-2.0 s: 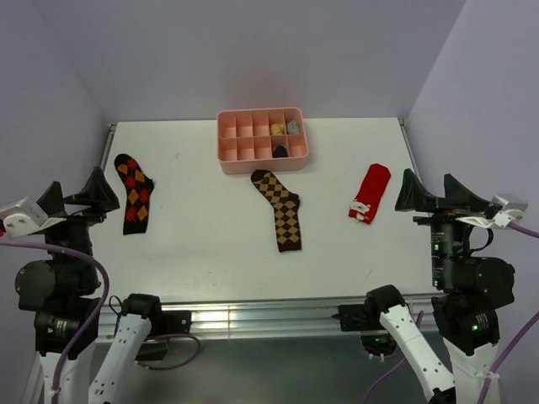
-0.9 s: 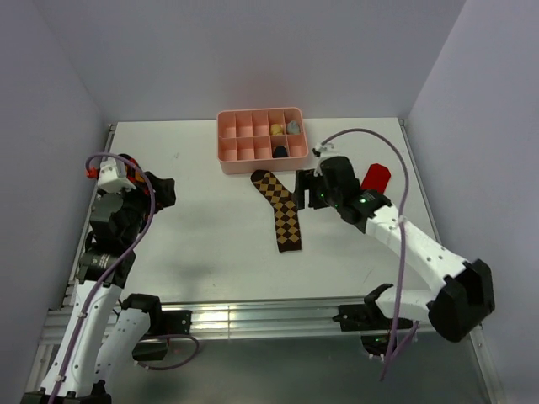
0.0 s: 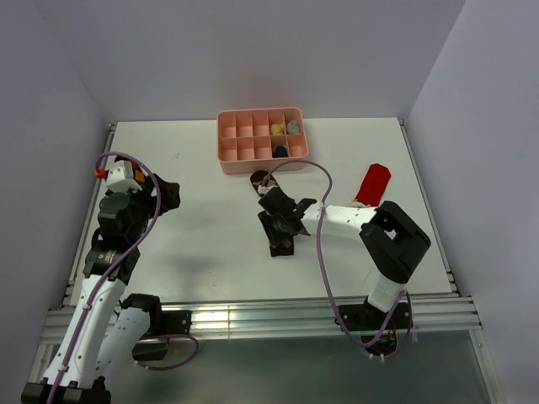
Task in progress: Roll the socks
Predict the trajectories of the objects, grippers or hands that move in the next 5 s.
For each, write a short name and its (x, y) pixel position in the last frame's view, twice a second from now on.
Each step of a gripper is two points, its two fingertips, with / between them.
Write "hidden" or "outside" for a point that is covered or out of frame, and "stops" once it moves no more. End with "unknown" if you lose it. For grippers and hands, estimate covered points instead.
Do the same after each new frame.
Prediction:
robot's left gripper: (149, 193)/(176, 184) (152, 193)/(179, 185) (164, 194)/(190, 189) (165, 193)/(192, 190) (171, 192)/(197, 191) (191, 194)/(215, 198) (267, 223)/(285, 237) (284, 237)/(293, 249) (286, 241)/(294, 255) (286, 243)/(294, 256) (290, 249)/(290, 249)
robot's right gripper: (272, 240)/(282, 235) (275, 241)/(287, 237) (273, 204)/(284, 202) (266, 202)/(277, 199) (237, 216)/(246, 210) (249, 195)/(261, 190) (312, 199)/(327, 201) (326, 205)/(341, 210) (328, 202)/(343, 208) (328, 202)/(342, 208) (325, 205)/(339, 210)

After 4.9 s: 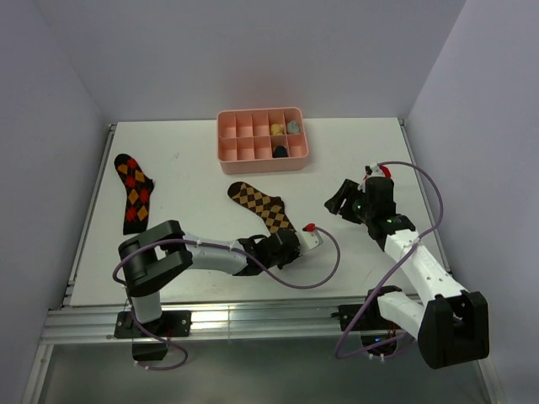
brown and tan argyle sock: (269, 215) (269, 210) (265, 207) (263, 206) (261, 205) (261, 205) (258, 205) stops
robot's left gripper: (289, 249)/(290, 250) (287, 244)/(287, 244) (282, 239)/(282, 239) (278, 236)/(278, 236) (278, 234)/(278, 234) (279, 236)/(279, 236) (279, 236)/(279, 236) (264, 218)/(274, 221) (274, 236)/(280, 242) (275, 237)/(277, 239) (268, 228)/(270, 230)
robot's right gripper: (326, 203)/(340, 209) (320, 215)/(333, 220) (303, 223)/(315, 227) (294, 233)/(302, 235) (289, 234)/(295, 236) (283, 227)/(288, 228) (280, 224)/(283, 225) stops

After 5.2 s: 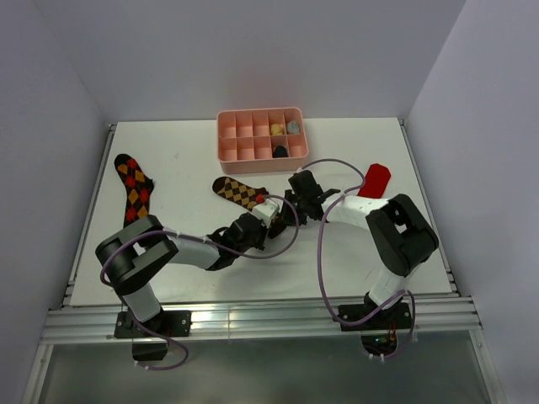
robot's left gripper: (267, 228)/(269, 229) (271, 221)/(278, 225) (272, 229)/(278, 234) (270, 227)/(273, 229) (268, 225)/(271, 226) (264, 226)/(270, 229) (273, 231)/(280, 239) (270, 232)/(277, 242) (269, 227)/(277, 237) (270, 226)/(278, 235) (275, 228)/(278, 231)

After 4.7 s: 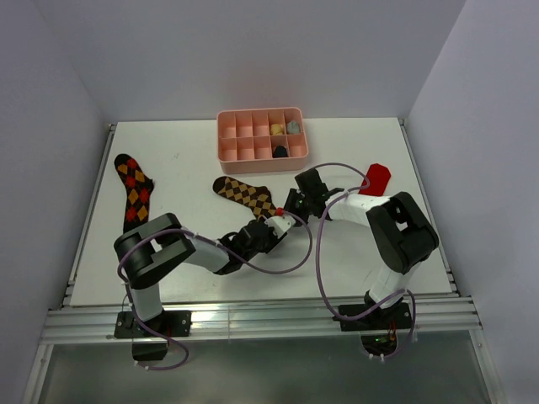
robot's right gripper: (277, 222)/(281, 224) (280, 218)/(286, 221) (291, 203)/(299, 207) (290, 213)/(295, 215) (282, 217)/(286, 218) (280, 216)/(282, 217) stops

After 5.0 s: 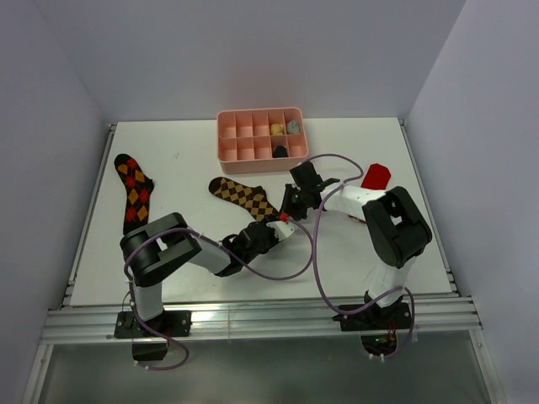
robot's left gripper: (273, 223)/(278, 230) (273, 226)/(274, 228) (272, 223)/(274, 225) (270, 223)/(272, 224) (270, 223)/(272, 224) (271, 224)/(272, 224) (259, 223)/(268, 226) (267, 223)/(276, 234) (267, 222)/(279, 237) (273, 218)/(284, 232) (276, 223)/(282, 232)
robot's right gripper: (278, 219)/(281, 220) (279, 219)/(282, 220) (283, 201)/(289, 203) (283, 209)/(292, 211) (278, 216)/(288, 222) (276, 215)/(280, 219) (281, 217)/(281, 217) (286, 219)/(286, 219) stops

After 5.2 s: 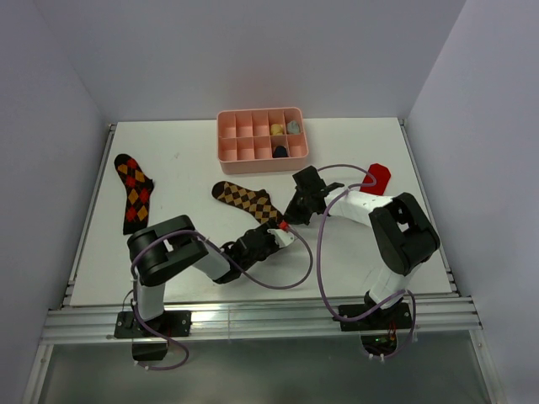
robot's left gripper: (276, 224)/(282, 234) (279, 226)/(281, 229) (278, 222)/(278, 222) (276, 217)/(276, 217) (277, 217)/(277, 217) (277, 218)/(277, 218) (275, 218)/(277, 218) (273, 219)/(278, 220) (273, 218)/(281, 222) (269, 210)/(283, 217) (277, 214)/(287, 221)
robot's right gripper: (284, 221)/(284, 221) (285, 221)/(285, 221) (283, 210)/(289, 214) (284, 207)/(294, 214) (280, 205)/(288, 212) (278, 206)/(284, 213) (281, 210)/(281, 210) (287, 210)/(287, 210) stops

